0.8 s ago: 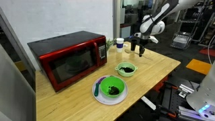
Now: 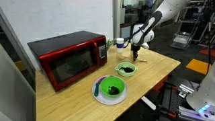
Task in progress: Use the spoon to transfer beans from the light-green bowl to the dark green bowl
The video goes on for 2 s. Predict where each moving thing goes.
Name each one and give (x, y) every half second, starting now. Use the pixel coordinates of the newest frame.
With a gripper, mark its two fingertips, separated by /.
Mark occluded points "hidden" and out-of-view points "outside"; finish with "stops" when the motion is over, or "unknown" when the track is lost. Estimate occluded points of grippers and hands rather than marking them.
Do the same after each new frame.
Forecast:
gripper: (134, 59)/(135, 60) (132, 58)/(133, 61) (127, 56)/(131, 62) (127, 50)/(131, 57) (125, 48)/(130, 59)

